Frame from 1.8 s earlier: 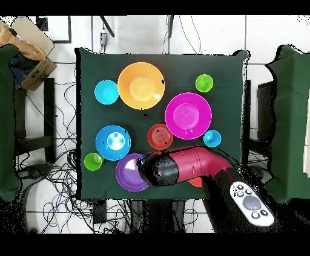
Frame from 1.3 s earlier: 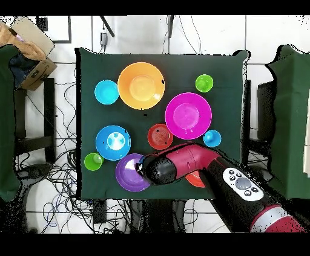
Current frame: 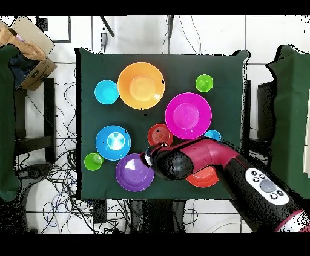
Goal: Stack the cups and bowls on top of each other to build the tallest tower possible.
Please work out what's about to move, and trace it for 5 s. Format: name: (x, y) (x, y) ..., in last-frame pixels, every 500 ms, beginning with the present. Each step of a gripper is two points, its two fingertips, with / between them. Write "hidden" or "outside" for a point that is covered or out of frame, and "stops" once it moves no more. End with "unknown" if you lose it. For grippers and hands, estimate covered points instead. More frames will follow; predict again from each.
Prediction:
gripper: (145, 152)/(153, 147) (152, 136)/(160, 131) (152, 117)/(159, 110) (153, 101)/(159, 93) (161, 90)/(165, 80) (166, 83)/(169, 72) (178, 76)/(178, 65) (186, 70)/(184, 59) (189, 76)/(187, 66) (190, 85)/(188, 75) (188, 85)/(185, 75)

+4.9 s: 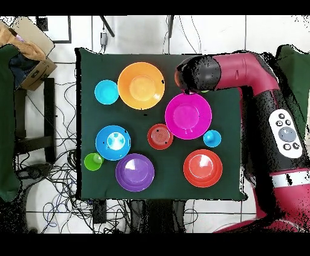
gripper: (188, 86)/(185, 75) (188, 83)/(185, 73) (186, 86)/(183, 75) (183, 93)/(180, 83) (183, 101)/(180, 90) (191, 105)/(189, 95) (198, 108)/(195, 98) (200, 109)/(197, 98) (196, 117)/(194, 108) (195, 120)/(193, 111) (194, 117)/(193, 108)

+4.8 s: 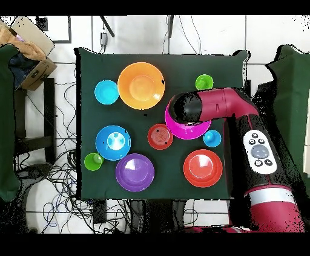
gripper: (194, 119)/(193, 109) (197, 114)/(195, 104) (201, 115)/(200, 105) (209, 115)/(208, 104) (183, 130)/(186, 120) (166, 129)/(173, 122) (144, 124)/(153, 119) (111, 144)/(120, 139) (96, 188)/(105, 181) (128, 174)/(137, 169) (144, 164)/(155, 160)

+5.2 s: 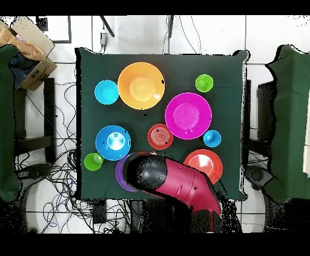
gripper: (143, 162)/(153, 157) (153, 157)/(163, 153) (159, 154)/(169, 149) (159, 152)/(167, 147) (157, 157)/(164, 151) (156, 160)/(163, 154) (157, 161)/(164, 155) (160, 153)/(167, 147) (162, 144)/(168, 137) (162, 136)/(169, 129) (163, 129)/(170, 122)

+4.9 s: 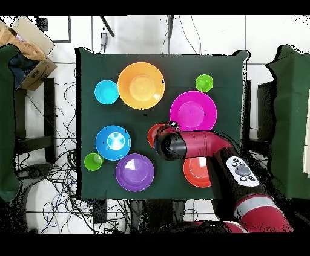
gripper: (163, 130)/(170, 124) (164, 126)/(171, 120) (169, 129)/(176, 121) (173, 128)/(180, 120) (173, 129)/(180, 121) (174, 131)/(180, 123) (172, 133)/(178, 125) (173, 130)/(179, 123) (174, 127)/(179, 120) (172, 125)/(177, 117) (168, 123)/(173, 115)

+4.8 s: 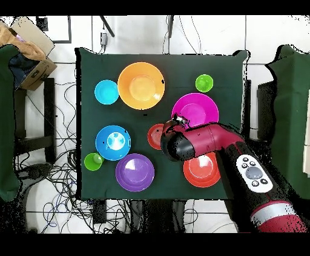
gripper: (171, 124)/(175, 116) (167, 122)/(172, 114) (166, 120)/(170, 112) (163, 126)/(168, 118) (165, 126)/(169, 118) (155, 120)/(163, 114) (146, 117)/(155, 114) (144, 116)/(153, 114) (162, 114)/(172, 113) (177, 114)/(186, 112) (172, 119)/(181, 117)

